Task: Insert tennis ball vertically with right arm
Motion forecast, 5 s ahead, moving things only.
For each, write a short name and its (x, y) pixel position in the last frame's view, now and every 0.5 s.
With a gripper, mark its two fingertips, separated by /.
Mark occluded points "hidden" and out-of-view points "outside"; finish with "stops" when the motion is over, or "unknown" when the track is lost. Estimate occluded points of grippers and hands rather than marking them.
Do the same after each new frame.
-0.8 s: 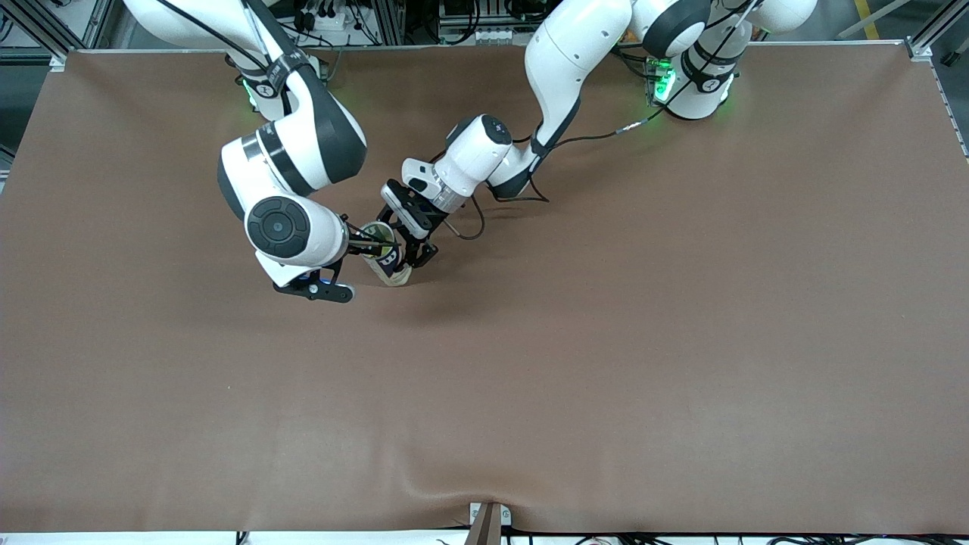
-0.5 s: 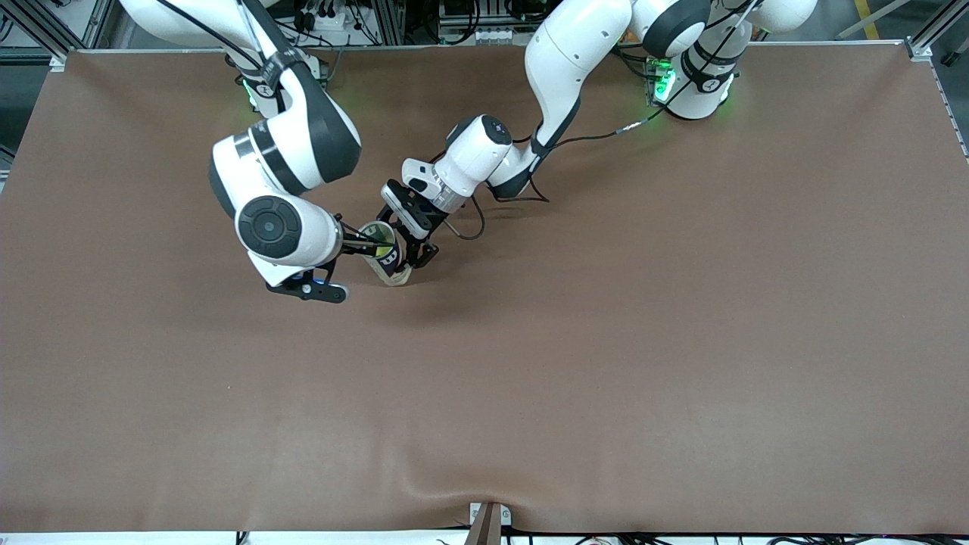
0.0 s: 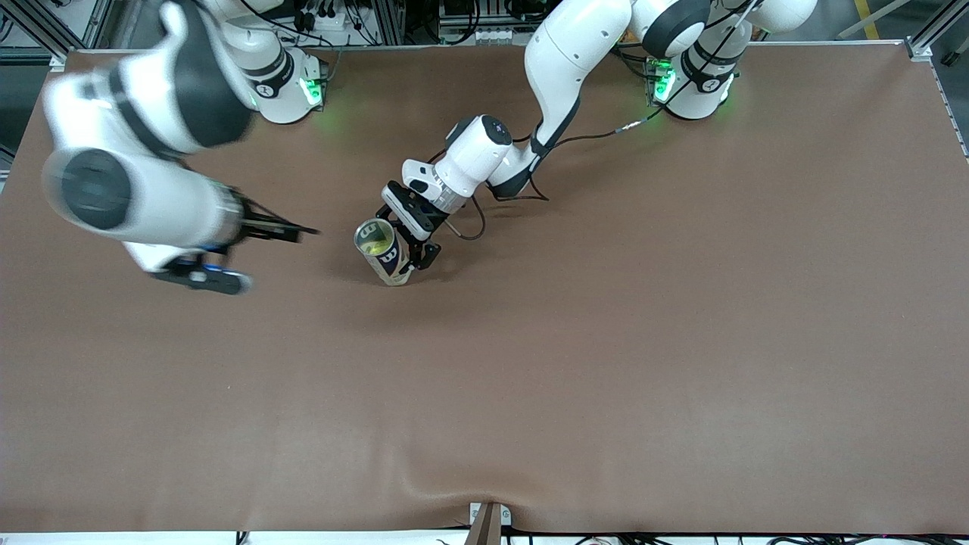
robot's left gripper: (375, 242)/(400, 273) (377, 242)/(403, 272) (376, 238)/(401, 270) (378, 237)/(403, 269) (381, 234)/(405, 268) (381, 222)/(405, 258) (386, 209)/(411, 245) (412, 197)/(439, 233) (463, 199)/(499, 232) (573, 231)/(622, 252) (676, 255)/(733, 263)
robot's right gripper: (235, 221)/(288, 232) (111, 201)/(169, 210) (55, 171)/(118, 182) (85, 214)/(145, 221) (80, 206)/(141, 213) stops

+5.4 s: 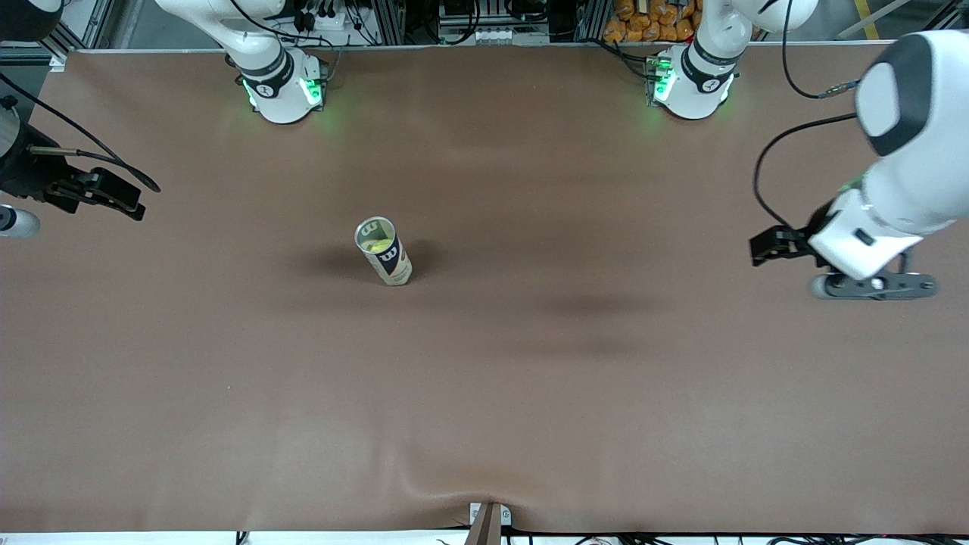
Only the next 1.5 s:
robot's left gripper: (757, 263)/(815, 263) (809, 257)/(869, 257) (841, 205)/(907, 203) (847, 171)/(914, 169)

